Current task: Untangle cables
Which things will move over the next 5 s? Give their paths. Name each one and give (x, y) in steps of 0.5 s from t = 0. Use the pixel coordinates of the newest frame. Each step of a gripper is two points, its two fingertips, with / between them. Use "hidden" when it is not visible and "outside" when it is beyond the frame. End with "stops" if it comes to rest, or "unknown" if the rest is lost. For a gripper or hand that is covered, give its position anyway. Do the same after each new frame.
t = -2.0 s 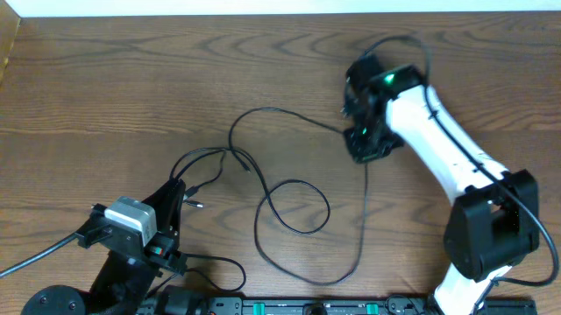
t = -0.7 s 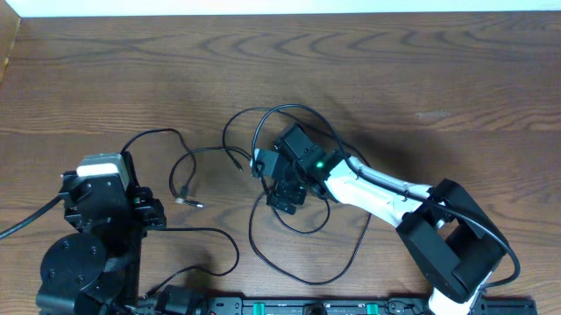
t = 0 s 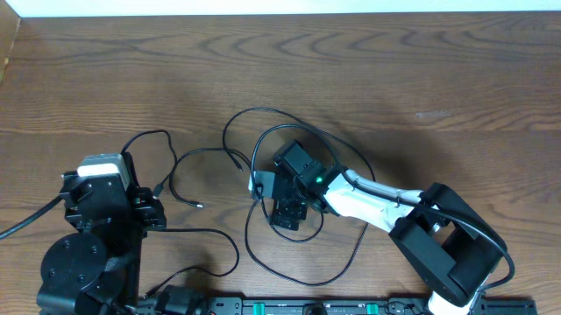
long black cable: (282, 192) (282, 192) (282, 192) (281, 193) (272, 196) (270, 192) (302, 154) (400, 108) (470, 124) (485, 129) (486, 129)
robot's left gripper: (125, 155)/(127, 154) (125, 155)/(127, 155) (125, 156)/(128, 155) (126, 157)/(128, 157) (126, 157)/(128, 157) (126, 157)/(128, 157) (127, 158)/(129, 158) (127, 159)/(129, 158) (128, 162)/(131, 162) stops
robot's right gripper: (270, 221)/(276, 182) (255, 207)/(267, 169) (261, 216)/(274, 180) (255, 211)/(265, 177) (256, 202)/(259, 191) (258, 195)/(258, 195) (338, 86)/(338, 86) outside outside outside (528, 119)/(557, 152)

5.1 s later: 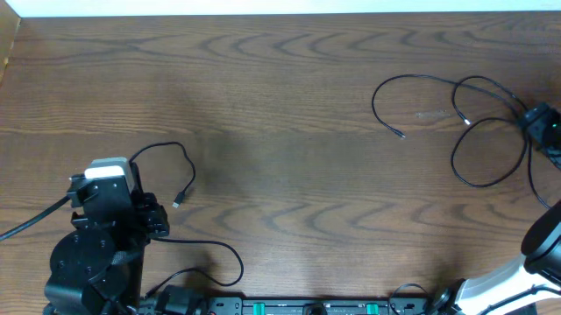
long black cable: (486, 129) (486, 129) (486, 129) (486, 129) (486, 129) (490, 133) (489, 149) stops
robot's right gripper: (526, 123)/(558, 154) (473, 102)/(503, 131) (452, 82)/(491, 97) (442, 98)/(477, 107) (443, 109)/(465, 114) (469, 120)/(469, 120) outside (552, 113)/outside (493, 153)/(520, 188) (483, 174)/(501, 210) (500, 191)/(501, 192)

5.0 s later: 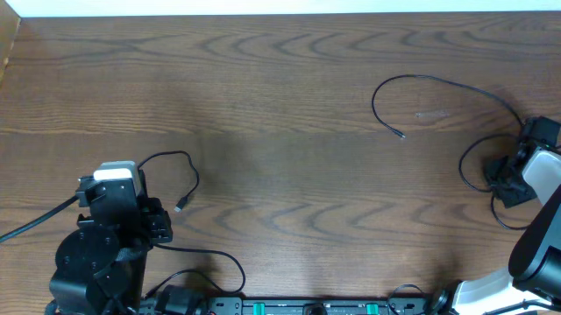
long black cable: (489, 152) (493, 142) (498, 110) (493, 121) (493, 121) (493, 120) (493, 119) (489, 115) (490, 108) (500, 114) (501, 131)
robot's right gripper: (500, 191)/(501, 192) (505, 181)/(505, 181) outside outside (519, 130)/(538, 168) (507, 142)/(524, 179) (517, 145)/(530, 174) (519, 160)/(519, 160) outside outside outside

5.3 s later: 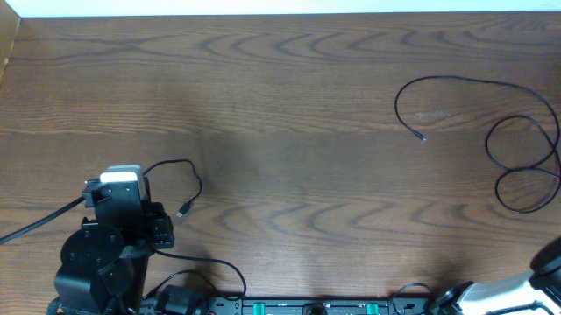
long black cable: (501, 142) (501, 142) (501, 142) (501, 142) (501, 142) (501, 142) (504, 143) (518, 150) (526, 153) stops
short black USB cable: (183, 234) (218, 223) (256, 213) (260, 211) stops
robot's left gripper: (141, 179)/(144, 179) (127, 180)/(158, 178) (120, 180)/(166, 178) (120, 182)/(166, 179) (121, 183)/(166, 180) stops
robot's right gripper: outside (433, 78)/(468, 87) (396, 119)/(428, 117) (388, 130)/(416, 125) (394, 123)/(411, 119) (395, 130)/(402, 128) (400, 133)/(400, 133) (489, 137)/(489, 137) outside (549, 174)/(552, 217) (555, 173)/(553, 214)

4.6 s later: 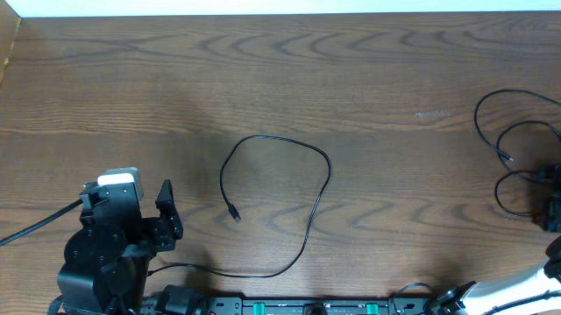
long black cable: (526, 153) (525, 149) (525, 146) (526, 140) (530, 121) (530, 121) (534, 140) (538, 159) (539, 166) stops
robot's left gripper: (121, 186)/(167, 182) (122, 188)/(167, 184) (122, 190)/(168, 186) (122, 190)/(168, 186) (123, 194)/(168, 190) (123, 194)/(168, 190) (121, 194)/(170, 190) (122, 196)/(170, 192) stops
robot's right gripper: (541, 180)/(542, 222) (559, 172)/(559, 212) outside outside outside outside outside outside (476, 120)/(501, 127) (494, 109)/(494, 109) (489, 84)/(489, 84)

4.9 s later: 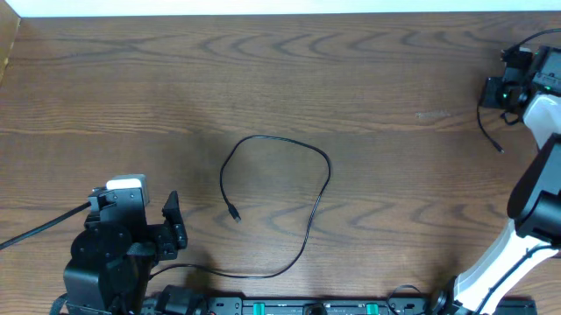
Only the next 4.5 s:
robot's right gripper: (490, 88)/(490, 88) (501, 60)/(501, 60) (481, 83)/(481, 83) (512, 128)/(512, 128) outside outside (524, 156)/(524, 156) (548, 127)/(548, 127) (501, 166)/(501, 166) (510, 212)/(510, 212)

